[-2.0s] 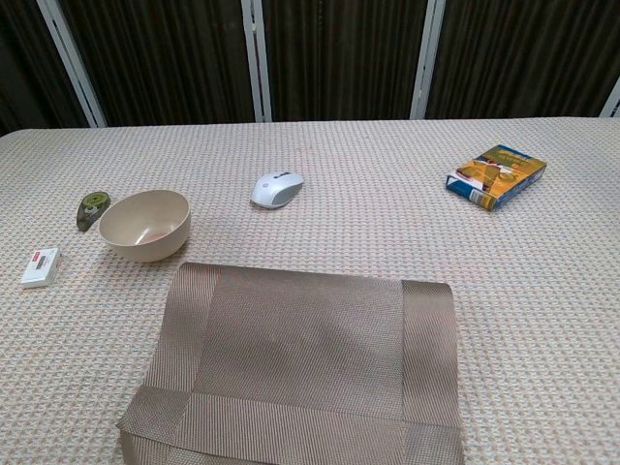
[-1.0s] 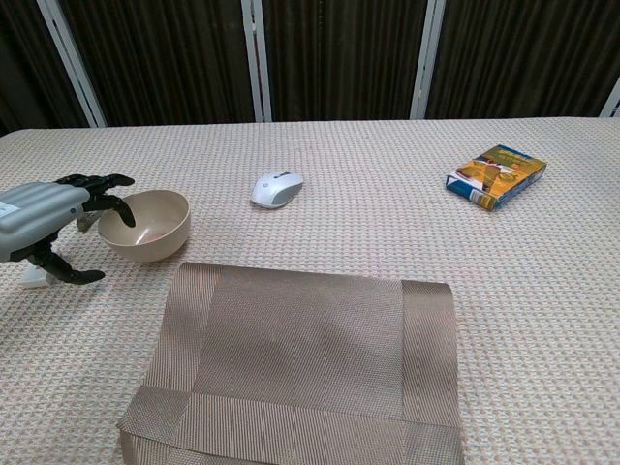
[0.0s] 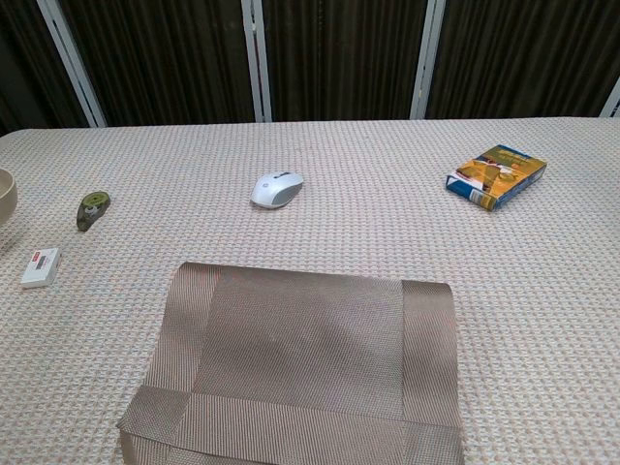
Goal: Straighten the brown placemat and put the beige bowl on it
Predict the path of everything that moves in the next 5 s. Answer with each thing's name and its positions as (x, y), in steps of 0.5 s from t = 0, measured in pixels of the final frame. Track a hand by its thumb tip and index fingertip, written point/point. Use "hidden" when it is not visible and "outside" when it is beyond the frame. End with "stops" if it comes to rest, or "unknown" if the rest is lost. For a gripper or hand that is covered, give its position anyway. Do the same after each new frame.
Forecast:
beige bowl: (2, 197) (5, 219) (8, 229) stops
brown placemat: (302, 370) (302, 370) (302, 370) (302, 370) (302, 370) (303, 369) (305, 368) (305, 367) (303, 365) (302, 364) (299, 357)
left robot hand: outside (6, 244)/(38, 151) (56, 296)/(97, 219) (122, 415)/(174, 348) (117, 436)/(164, 379) (124, 425)/(162, 381) (139, 415)/(163, 393) (144, 407)/(160, 398) (145, 392)/(160, 390) (147, 384)/(153, 385) (200, 264)/(205, 265)

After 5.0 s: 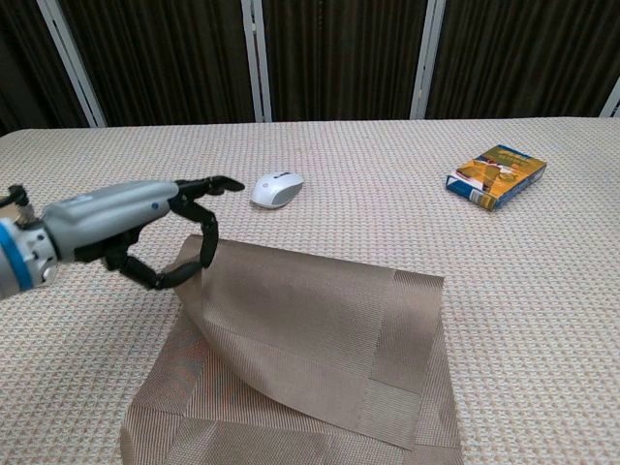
brown placemat: (299, 357) (309, 318) (311, 324) (310, 331) (310, 331) (310, 331) (310, 331) (310, 331) (314, 330) (323, 327) (334, 327)
left robot hand: (200, 264)/(205, 265) (216, 153)/(221, 148) (163, 146)/(166, 97) outside outside outside outside outside outside outside outside
right robot hand: outside outside outside outside outside (601, 391)/(457, 355) (526, 463)/(354, 423) (461, 463)/(326, 435) (427, 450)/(334, 429) (392, 415)/(375, 420) (429, 386)/(410, 390)

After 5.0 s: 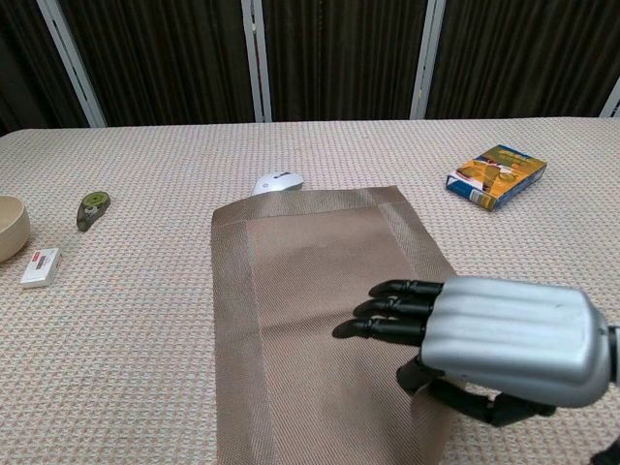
brown placemat: (334, 327) (423, 321) (441, 274) (435, 273) stops
left robot hand: outside outside outside outside outside (121, 264)/(170, 195) (205, 269)/(240, 226) (212, 282)/(246, 242) (228, 272)/(253, 253) (232, 268)/(253, 258) (238, 264)/(245, 262)
right robot hand: (429, 386)/(410, 390) (523, 275)/(504, 274) (518, 207)/(499, 206) (600, 153)/(499, 79) outside outside outside outside outside outside outside

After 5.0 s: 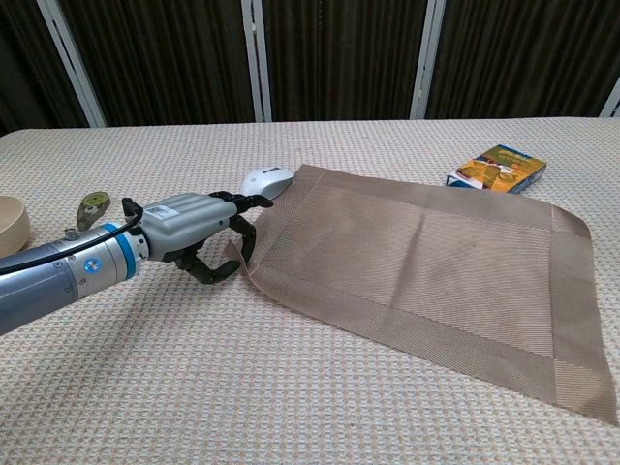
brown placemat: (431, 276) (429, 277) (399, 309) (372, 344) (367, 356) (360, 359) (355, 360) stops
white computer mouse: (266, 185) (266, 184) (257, 192) (237, 205) stops
left robot hand: (238, 264)/(245, 262) (233, 258)/(241, 256) (199, 307)/(208, 305) (152, 384)/(164, 384) (152, 426)/(166, 424) (142, 442)/(157, 441) (115, 406)/(148, 370) (65, 301)/(141, 175) outside outside outside

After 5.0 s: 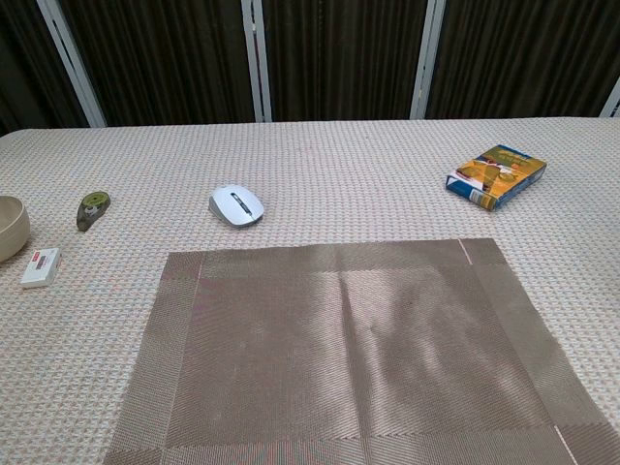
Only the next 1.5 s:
beige bowl: (8, 229) (13, 226) (102, 195) (274, 301)
left robot hand: outside outside (56, 201)/(64, 190) (224, 317)/(234, 307)

